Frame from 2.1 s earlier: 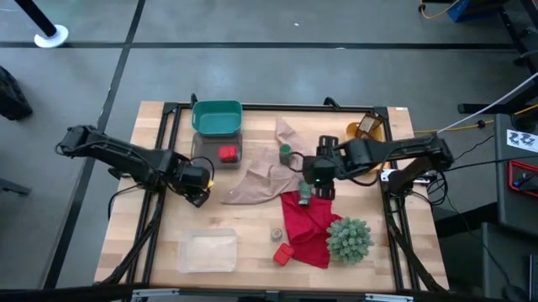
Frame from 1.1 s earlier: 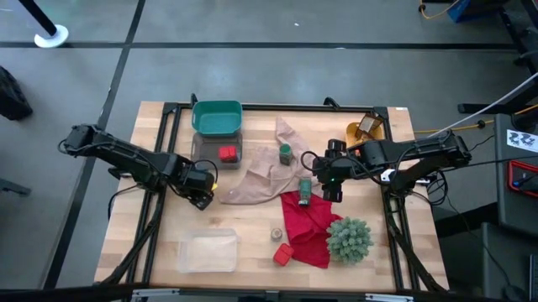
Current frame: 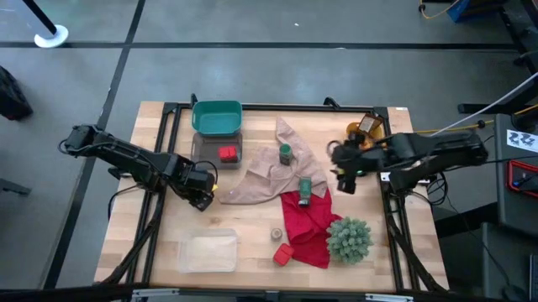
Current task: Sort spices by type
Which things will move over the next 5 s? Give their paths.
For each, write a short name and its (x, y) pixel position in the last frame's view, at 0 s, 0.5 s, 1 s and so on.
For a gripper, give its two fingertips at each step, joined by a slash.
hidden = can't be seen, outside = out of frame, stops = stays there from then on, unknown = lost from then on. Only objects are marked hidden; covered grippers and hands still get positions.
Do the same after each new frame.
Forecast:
robot's left gripper: (192, 198)/(198, 203) (194, 199)/(202, 204) (194, 198)/(202, 206) (190, 200)/(199, 207) (196, 199)/(205, 206) (195, 199)/(204, 206) (200, 202)/(206, 205) (204, 202)/(208, 205) stops
robot's right gripper: (330, 171)/(334, 155) (339, 180)/(342, 166) stops

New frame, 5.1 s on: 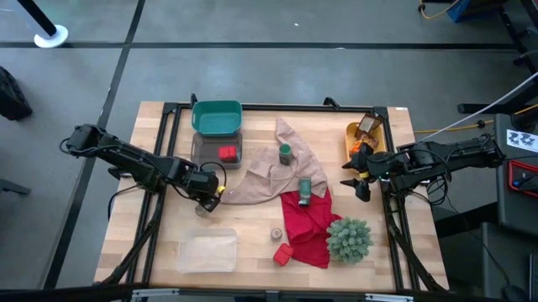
small clear spice jar: (202, 210) (202, 210) (202, 210) (202, 211) hidden hidden hidden (222, 222) (208, 243) (203, 245) (202, 240)
robot's left gripper: (207, 198)/(211, 201) (204, 197)/(211, 203) (202, 203)/(211, 210) (197, 210)/(206, 218) (196, 212)/(204, 219) (199, 213)/(205, 218) (205, 210)/(211, 214) (221, 221)/(224, 223) (204, 242)/(211, 242) (201, 246)/(209, 245) (196, 234)/(205, 233)

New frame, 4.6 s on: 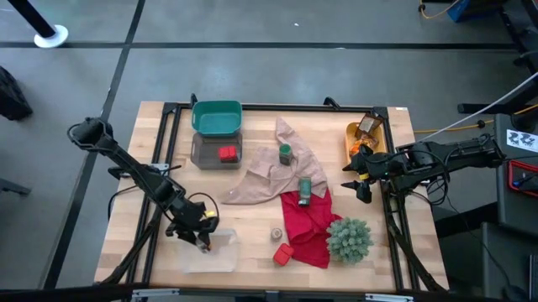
small clear spice jar: (203, 245) (202, 239) (202, 233) hidden hidden (203, 228) stops
clear plastic container: (208, 250) (204, 245) (201, 241) stops
robot's left gripper: (199, 245)/(208, 244) (197, 232)/(205, 231) (198, 229)/(207, 229) (201, 231)/(209, 231) (196, 230)/(209, 232) (196, 235)/(207, 238) (214, 216)/(220, 220) (222, 200)/(226, 208) (223, 193)/(228, 201) stops
robot's right gripper: (341, 185)/(343, 171) (341, 185)/(343, 171) (341, 185)/(343, 171) (341, 185)/(343, 171) (341, 185)/(343, 171) (340, 187)/(340, 172) (321, 209)/(315, 194) (305, 240)/(293, 228) (297, 257)/(285, 245) (287, 260)/(275, 248) (286, 259)/(276, 246)

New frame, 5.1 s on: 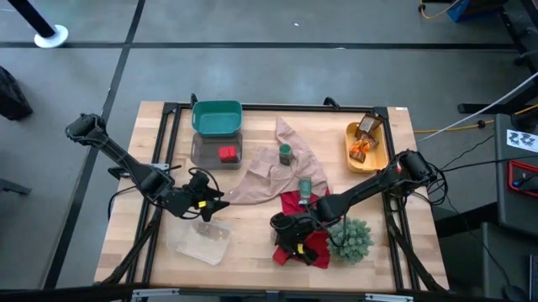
red spice tin: (283, 254) (283, 254) (282, 255) (275, 253) (255, 221) (233, 150) (232, 130) (233, 134) (235, 138) stops
robot's left gripper: (224, 195)/(229, 204) (224, 195)/(229, 204) (224, 195)/(229, 204) (224, 194)/(229, 204) (223, 182)/(227, 192) (220, 175)/(224, 186) stops
robot's right gripper: (285, 259)/(275, 246) (290, 258)/(280, 244) (288, 259)/(279, 246) (282, 260)/(275, 249) (260, 234)/(254, 222) (234, 156)/(233, 142) (233, 133)/(234, 122) (235, 139)/(235, 128) stops

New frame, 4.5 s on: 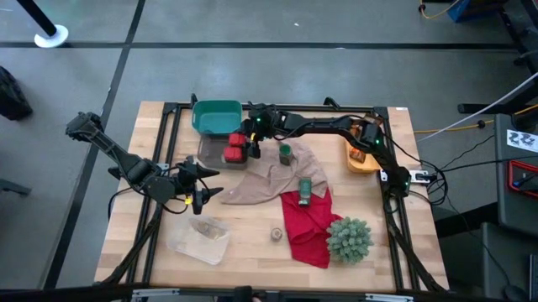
green-lidded spice jar: (286, 154) (286, 154) (286, 154) (286, 154) (286, 154) (286, 154) hidden hidden hidden hidden (237, 121)
robot's left gripper: (220, 174)/(223, 188) (220, 173)/(224, 188) (221, 161)/(227, 173) (221, 154)/(228, 165) stops
robot's right gripper: (238, 145)/(239, 132) (238, 142)/(239, 129) (258, 137)/(258, 123) (277, 146)/(282, 134) (284, 152)/(289, 140) (284, 156)/(289, 144) (284, 156)/(288, 147) (270, 145)/(274, 135) (250, 129)/(253, 119) (238, 117)/(240, 106) (240, 125)/(241, 115)

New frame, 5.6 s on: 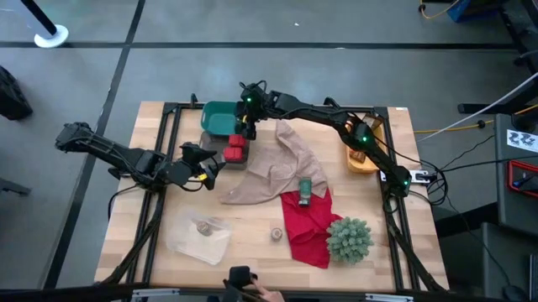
robot's left gripper: (217, 153)/(226, 163) (217, 153)/(226, 163) (221, 157)/(227, 169) (242, 174)/(245, 188) (272, 204)/(271, 220) (282, 223)/(280, 238) (280, 225)/(277, 240) stops
robot's right gripper: (238, 124)/(239, 113) (240, 120)/(242, 108) (265, 138)/(265, 125) (285, 177)/(282, 164) (291, 170)/(287, 156) (299, 164)/(296, 149) (324, 174)/(321, 159) (320, 183)/(318, 170) (314, 187)/(309, 175) (312, 194)/(301, 186) (311, 196)/(301, 190)

